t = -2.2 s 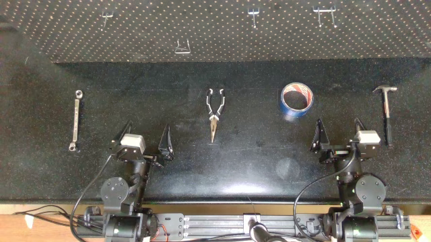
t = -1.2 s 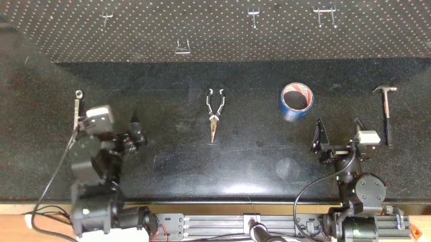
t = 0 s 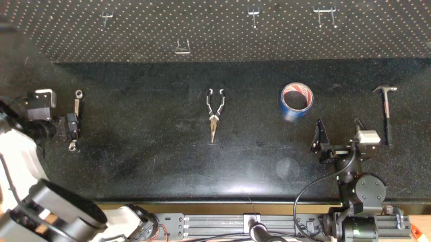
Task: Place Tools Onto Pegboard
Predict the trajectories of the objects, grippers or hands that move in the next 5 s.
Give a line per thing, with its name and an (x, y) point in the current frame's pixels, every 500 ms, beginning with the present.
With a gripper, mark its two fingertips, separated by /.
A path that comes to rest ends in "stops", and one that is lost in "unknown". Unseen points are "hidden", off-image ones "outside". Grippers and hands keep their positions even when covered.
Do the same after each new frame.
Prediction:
silver ring wrench: (76, 120) (76, 120) (76, 120) (76, 120) (74, 120) (78, 116) hidden hidden (97, 75) (101, 69) (107, 58)
left gripper: (54, 126)/(82, 124) (60, 123)/(86, 122) (70, 113)/(92, 114) (73, 111)/(84, 112) (73, 111)/(77, 111) (76, 108)/(81, 108) (51, 127)/(56, 126) (68, 101)/(73, 100) (84, 75)/(90, 74) (95, 59)/(100, 59) (101, 51)/(106, 50)

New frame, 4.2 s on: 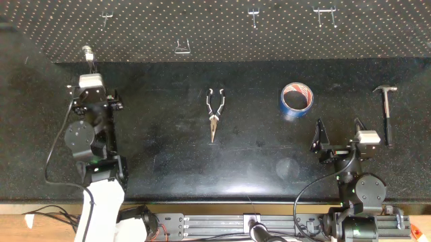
silver ring wrench: (97, 75) (103, 65) (110, 54) (115, 46) (117, 42) (119, 38) stops
black and white needle-nose pliers: (215, 114) (215, 114) (215, 114) (215, 114) (215, 114) (215, 114) (215, 114) (215, 114) (215, 114) (214, 113) (207, 110)
left gripper: (91, 65)/(96, 64) (97, 56)/(102, 55) (103, 47)/(108, 47) (106, 42)/(115, 42) (98, 51)/(123, 50) (90, 59)/(132, 58) (155, 87)/(192, 87) (196, 104)/(228, 104) (200, 105)/(229, 105) (203, 105)/(225, 105) (198, 102)/(214, 101)

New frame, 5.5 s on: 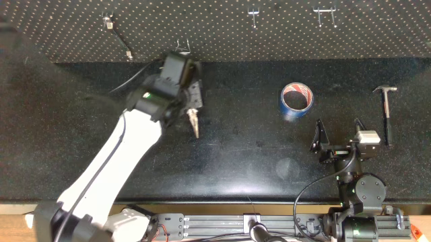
black and white needle-nose pliers: (190, 104) (164, 42) (169, 40) (174, 39) (178, 41) (182, 49) stops
left gripper: (179, 95)/(196, 91) (156, 26)/(176, 23) (161, 25)/(180, 23) (166, 25)/(184, 24) (166, 26)/(188, 25) (160, 28)/(193, 28) (137, 46)/(174, 45) (122, 115)/(160, 109) (118, 128)/(156, 121) stops
right gripper: (319, 118)/(356, 118) (319, 118)/(356, 118) (319, 118)/(356, 118) (319, 118)/(356, 118) (319, 118)/(356, 118) (319, 118)/(356, 118) (319, 118)/(356, 118) (319, 118)/(356, 118) (320, 113)/(358, 111) (320, 106)/(360, 104) (321, 99)/(362, 96)

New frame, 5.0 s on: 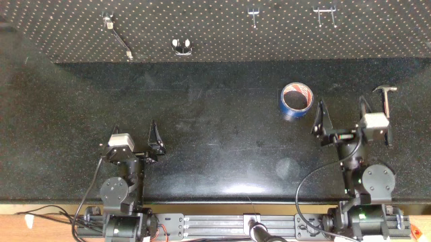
blue tape roll: (296, 100) hidden hidden (296, 100) (296, 100) (297, 101) (294, 88) (284, 60) (272, 40) (260, 27) (254, 25)
right gripper: (321, 99)/(362, 96) (293, 96)/(331, 92) (265, 103)/(297, 102) (263, 97)/(293, 97) (269, 97)/(291, 97) (276, 100)/(287, 99) (277, 89)/(283, 88) (267, 63)/(273, 63) (253, 43)/(259, 43) (241, 31)/(247, 31) (228, 29)/(247, 28)

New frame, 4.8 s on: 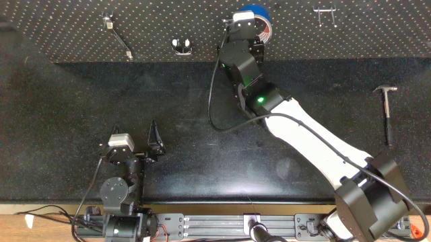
small claw hammer with black grip: (387, 113) (387, 113) (387, 113) (387, 113) (387, 113) (387, 113) (387, 113) (387, 113) (387, 113) (387, 113) (387, 75)
right gripper: (236, 29)/(242, 29) (217, 28)/(255, 26) (223, 39)/(260, 33) (288, 99)/(323, 96) (368, 116)/(395, 115) (371, 121)/(394, 119) (373, 121)/(393, 119) (373, 122)/(393, 120) (385, 121)/(391, 120) (384, 121)/(390, 120) (381, 85)/(388, 85)

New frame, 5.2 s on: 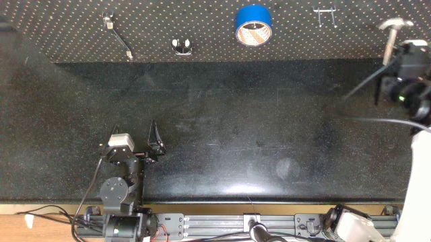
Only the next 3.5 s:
small claw hammer with black grip: (387, 60) (330, 39) (328, 36) (325, 33) (323, 31) stops
right gripper: (380, 70)/(387, 71) (325, 51)/(333, 52) (323, 55)/(339, 55) (320, 58)/(345, 58) (318, 65)/(351, 64) (317, 85)/(352, 83) (316, 105)/(354, 101) (315, 120)/(356, 116)

